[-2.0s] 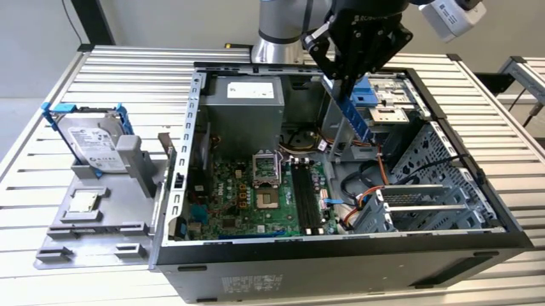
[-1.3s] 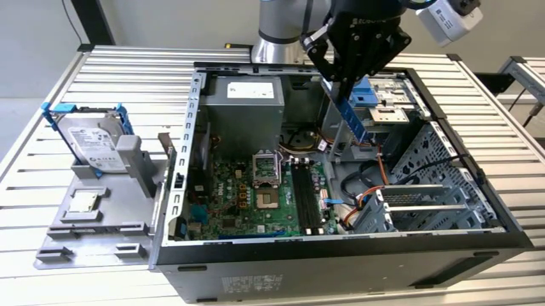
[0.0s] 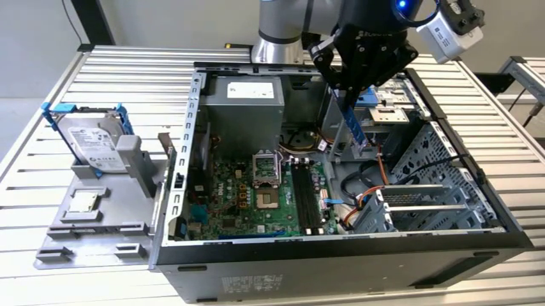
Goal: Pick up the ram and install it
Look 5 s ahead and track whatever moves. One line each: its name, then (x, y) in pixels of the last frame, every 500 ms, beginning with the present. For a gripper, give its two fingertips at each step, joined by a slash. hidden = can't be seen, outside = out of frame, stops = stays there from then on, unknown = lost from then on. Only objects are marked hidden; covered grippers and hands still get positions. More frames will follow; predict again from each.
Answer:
blue RAM stick: (347, 118) (347, 118) (347, 118) (347, 118) (347, 122) (347, 127) (345, 132) (343, 136) (341, 141) (339, 147) (337, 153)
black robot gripper: (342, 111)/(347, 110) (342, 111)/(347, 110) (342, 111)/(347, 110) (342, 111)/(347, 110) (343, 115)/(348, 113) (343, 120)/(348, 118) (341, 125)/(346, 123) (340, 130)/(345, 128) (338, 134)/(343, 133) (336, 140)/(341, 140) (334, 146)/(339, 145)

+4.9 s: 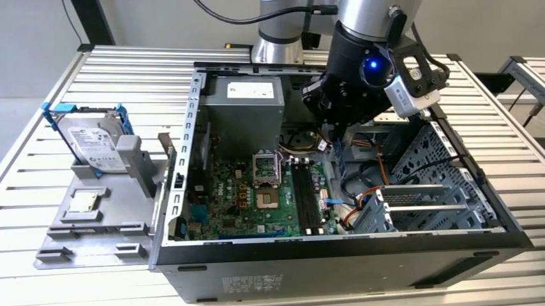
blue RAM stick: (337, 152) (336, 157) (334, 162) (333, 166) (330, 170) (327, 174) (325, 177) (323, 180) (322, 183) (320, 186) (319, 188)
black robot gripper: (334, 145)/(339, 144) (332, 150)/(338, 149) (331, 155)/(336, 155) (329, 160)/(335, 160) (327, 164)/(333, 164) (325, 168)/(330, 168) (323, 171)/(328, 171) (321, 174)/(326, 174) (319, 176)/(324, 176) (318, 179)/(323, 179) (317, 182)/(322, 182)

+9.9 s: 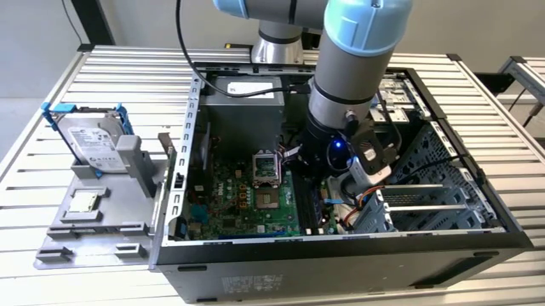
black robot gripper: (313, 190)/(318, 190) (312, 191)/(318, 191) (310, 188)/(321, 188) (311, 180)/(323, 180) stops

